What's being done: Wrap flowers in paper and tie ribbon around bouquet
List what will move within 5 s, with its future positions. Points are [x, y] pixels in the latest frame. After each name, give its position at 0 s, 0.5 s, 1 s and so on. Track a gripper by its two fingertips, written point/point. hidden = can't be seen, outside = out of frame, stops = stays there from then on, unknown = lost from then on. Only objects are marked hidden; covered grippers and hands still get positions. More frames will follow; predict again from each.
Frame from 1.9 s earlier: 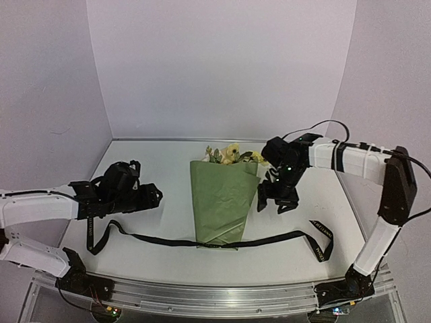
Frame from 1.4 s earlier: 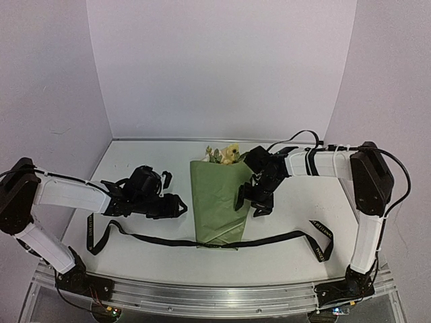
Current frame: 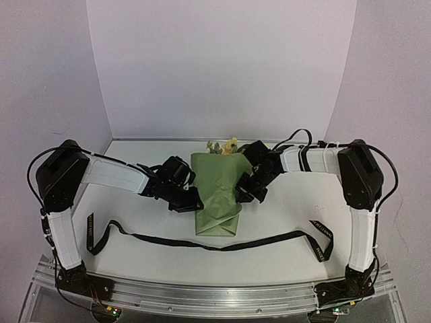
green-wrapped flower bouquet: [222, 185] [222, 189] [222, 201] [223, 211] stops
left gripper: [203, 205]/[202, 209] [199, 204]/[198, 207] [196, 216]/[194, 220] [178, 234]/[174, 239] [134, 235]/[125, 242] [107, 234]/[95, 242] [107, 231]/[93, 241] [106, 229]/[92, 239] [111, 225]/[101, 232] [116, 221]/[110, 226] [120, 215]/[118, 217]
right gripper: [236, 199]/[238, 203] [236, 203]/[239, 206] [237, 216]/[239, 219] [249, 230]/[255, 234] [273, 232]/[288, 239] [290, 236]/[310, 244] [298, 244]/[317, 249] [306, 252]/[325, 254] [306, 248]/[320, 250] [307, 244]/[315, 245] [307, 235]/[311, 237]

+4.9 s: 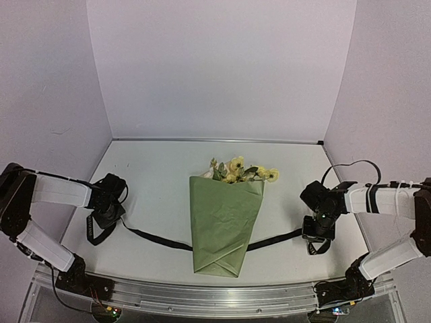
black printed ribbon: [211, 245] [209, 235] [208, 229] [207, 224] [205, 221] [212, 218] [253, 222] [255, 226] stops
left gripper: [120, 218]/[117, 220] [122, 203]/[120, 205] [123, 200]/[121, 202] [125, 198]/[123, 201] [122, 196]/[119, 199] [154, 186]/[152, 190] [267, 227]/[265, 231] [250, 193]/[242, 202] [208, 182]/[203, 192] [203, 192]/[198, 202] [204, 196]/[198, 205]
right gripper: [307, 240]/[310, 242] [308, 216]/[312, 218] [311, 211]/[314, 214] [314, 208]/[317, 212] [308, 207]/[310, 210] [307, 202]/[310, 205] [299, 207]/[305, 210] [290, 204]/[304, 209] [257, 206]/[271, 210] [249, 218]/[257, 220] [264, 226]/[269, 228]

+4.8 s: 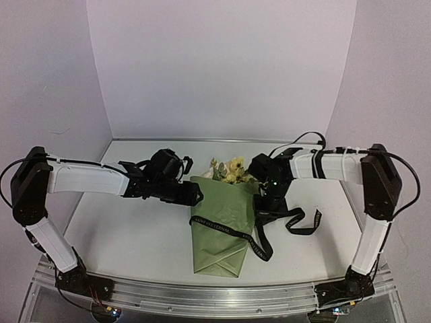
black printed ribbon: [256, 229] [256, 229] [256, 230] [257, 230] [256, 230] [255, 228] [255, 226] [251, 227] [250, 227] [249, 225] [248, 223]
left gripper: [203, 196]/[197, 205] [205, 197]/[198, 205] [207, 198]/[200, 206] [208, 198]/[200, 206] [208, 200]/[199, 208] [209, 206]/[197, 215] [209, 213]/[194, 221] [209, 222]/[194, 230] [210, 226]/[194, 234] [203, 227]/[194, 232] [197, 218]/[193, 222]
right gripper: [257, 223]/[261, 225] [280, 231]/[285, 233] [304, 239]/[309, 242] [311, 234]/[319, 238] [307, 216]/[317, 223] [290, 186]/[297, 192] [273, 157]/[276, 161] [249, 171]/[251, 176] [244, 171]/[247, 177] [239, 183]/[242, 187] [222, 210]/[226, 215]

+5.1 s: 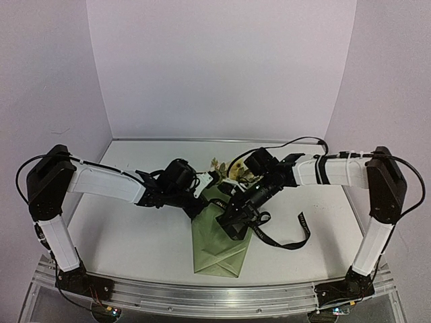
black printed ribbon: [248, 223] [247, 223] [247, 223] [247, 220] [246, 221] [245, 221] [245, 221] [245, 221] [244, 221] [242, 219] [240, 216]
left gripper: [196, 215]/[192, 219] [195, 217]/[191, 220] [193, 219]/[189, 222] [193, 220]/[189, 223] [194, 229]/[189, 232] [204, 233]/[191, 238] [218, 213]/[205, 223] [224, 204]/[216, 214] [219, 206]/[213, 213] [206, 199]/[201, 203] [193, 191]/[189, 194]
right gripper: [217, 219]/[221, 224] [220, 221]/[226, 224] [222, 221]/[229, 223] [221, 212]/[226, 215] [225, 211]/[230, 215] [238, 214]/[245, 218] [255, 216]/[263, 221] [267, 221]/[275, 225] [273, 226]/[282, 229] [281, 230]/[293, 233] [289, 235]/[303, 236]

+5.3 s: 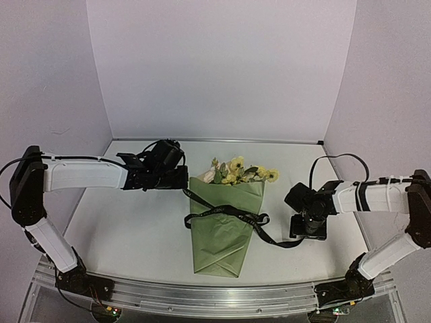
black printed ribbon: [239, 215] [232, 214] [223, 217] [219, 221] [218, 223] [217, 225] stops
left gripper: [187, 187]/[183, 189] [162, 188]/[159, 190] [134, 199]/[131, 201] [122, 212]/[119, 214] [119, 208]/[116, 210] [122, 201]/[104, 214] [153, 205]/[138, 224] [181, 211]/[171, 230] [188, 216]/[182, 226] [186, 215]/[183, 221] [185, 213]/[183, 216]
right gripper: [294, 238]/[309, 238] [300, 233]/[303, 235] [316, 225]/[319, 227] [318, 211]/[321, 213] [323, 207]/[326, 208] [316, 204]/[325, 211] [308, 209]/[320, 219] [299, 214]/[312, 225] [284, 217]/[298, 229] [269, 216]/[280, 231] [254, 215]/[263, 232]

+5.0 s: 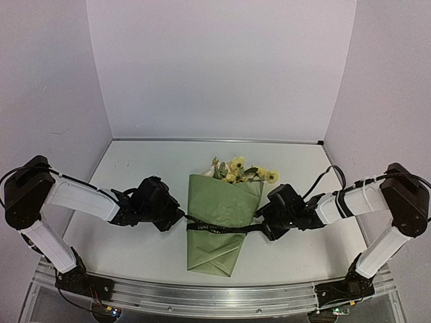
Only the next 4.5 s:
green-wrapped flower bouquet: [222, 211] [222, 211] [222, 211] [222, 211] [223, 208] [223, 202] [225, 206] [224, 209] [223, 211] [222, 212]
black printed ribbon: [218, 228] [218, 228] [219, 227] [218, 226] [216, 221] [215, 219] [217, 225] [217, 229] [216, 233] [213, 233]
left gripper: [185, 213]/[183, 216] [185, 212]/[183, 215] [185, 210]/[182, 213] [181, 210]/[179, 212] [170, 209]/[168, 212] [150, 211]/[148, 214] [133, 214]/[131, 217] [127, 215]/[125, 218] [124, 217]/[123, 220] [127, 201]/[125, 203]
right gripper: [255, 215]/[264, 233] [254, 216]/[258, 228] [253, 222]/[256, 228] [254, 223]/[256, 228] [260, 220]/[262, 224] [277, 220]/[279, 224] [301, 230]/[304, 233] [305, 234]/[308, 237] [306, 239]/[308, 242] [309, 241]/[317, 246]

